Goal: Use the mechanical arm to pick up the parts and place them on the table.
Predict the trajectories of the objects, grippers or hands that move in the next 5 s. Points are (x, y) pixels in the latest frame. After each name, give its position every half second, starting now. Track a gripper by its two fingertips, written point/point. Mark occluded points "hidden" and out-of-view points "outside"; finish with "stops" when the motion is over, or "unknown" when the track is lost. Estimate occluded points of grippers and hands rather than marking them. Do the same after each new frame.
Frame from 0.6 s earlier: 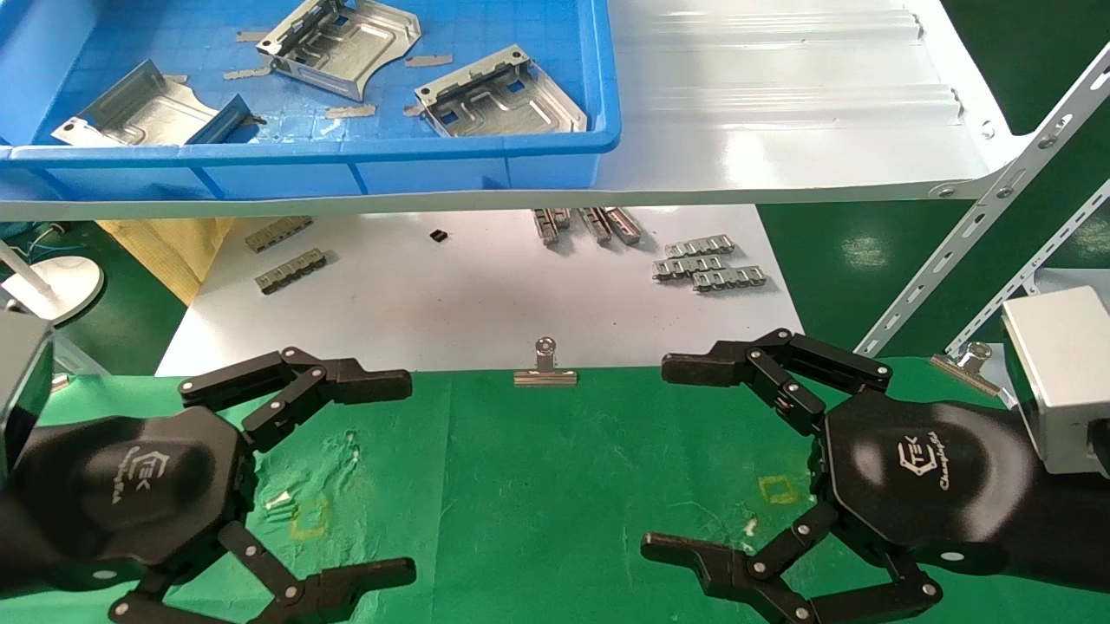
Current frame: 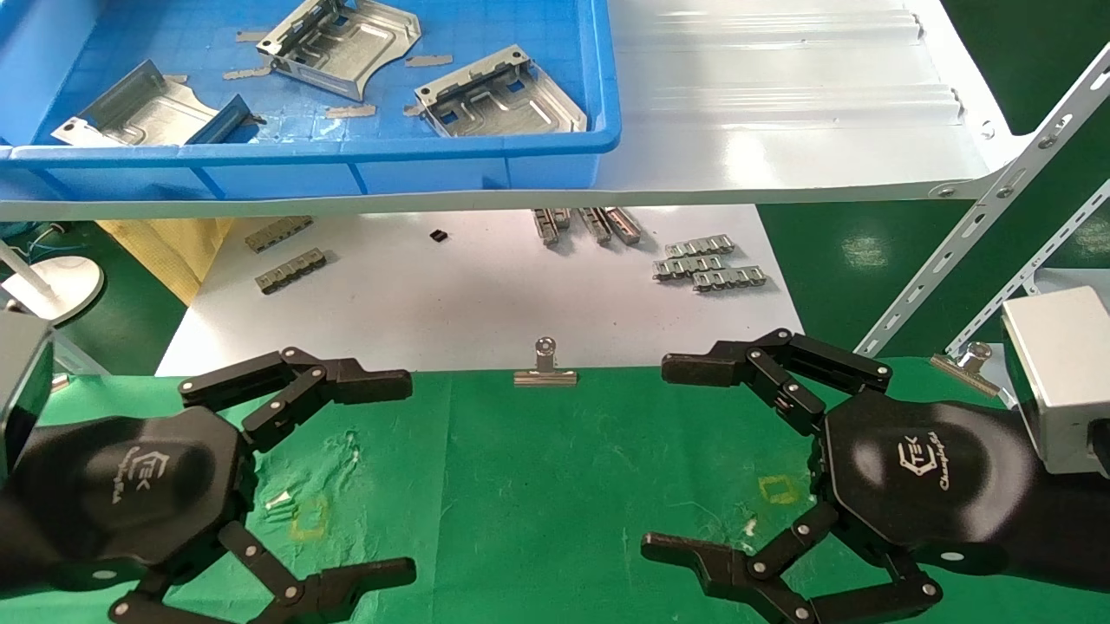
stamped metal bracket: (340, 42) (340, 42) (340, 42) (340, 42) (340, 42) (340, 42) (340, 42) (340, 42) (341, 42) (342, 42) (368, 26)
robot's left gripper: (410, 547)/(405, 393) (410, 547)/(405, 393) (410, 547)/(405, 393) (410, 547)/(405, 393) (410, 529)/(404, 376) (424, 170)/(383, 73) (370, 5)/outside (340, 30)/outside (325, 17)/outside (317, 21)/(284, 1) outside
robot's right gripper: (654, 548)/(661, 370) (654, 548)/(661, 370) (650, 541)/(657, 374) (633, 508)/(640, 395) (624, 469)/(627, 425) (623, 452)/(624, 442) (623, 451)/(624, 442) (623, 451)/(624, 442) (623, 458)/(625, 435) (628, 492)/(634, 407) (644, 531)/(651, 380)

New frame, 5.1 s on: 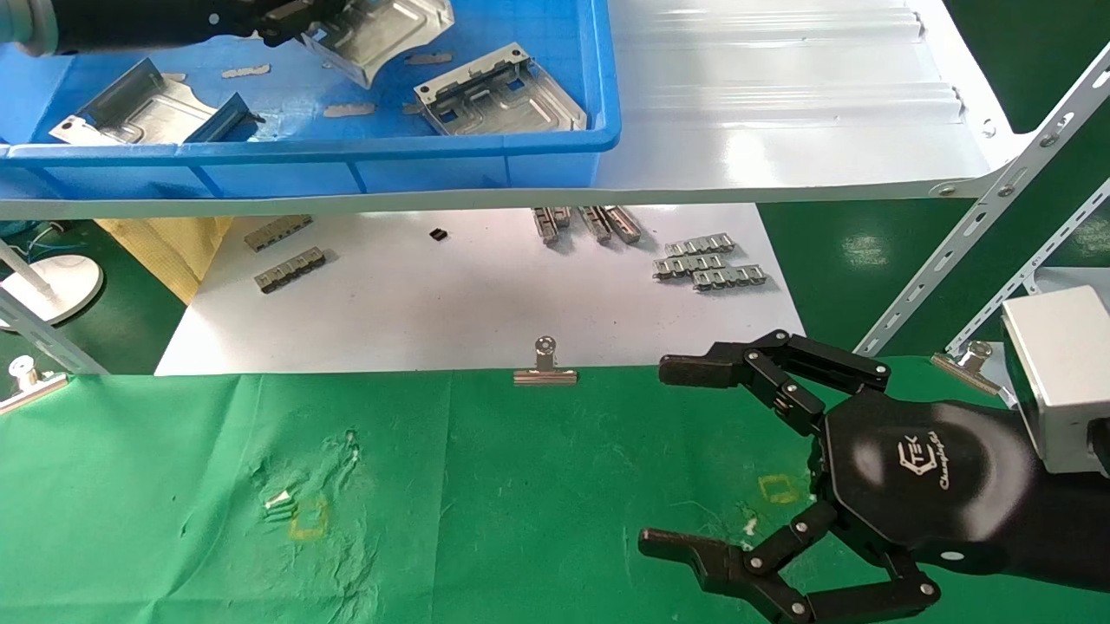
stamped metal bracket: (375, 23) (357, 215) (340, 407) (298, 502) stops
robot's left gripper: outside (404, 75)/(399, 60) (352, 308)/(351, 293) (310, 444)/(311, 431) (305, 463)/(306, 448) (319, 448)/(317, 412) (318, 449)/(310, 382) (348, 454)/(335, 365) (377, 458)/(363, 358) (397, 482)/(386, 364) (407, 523)/(400, 383)

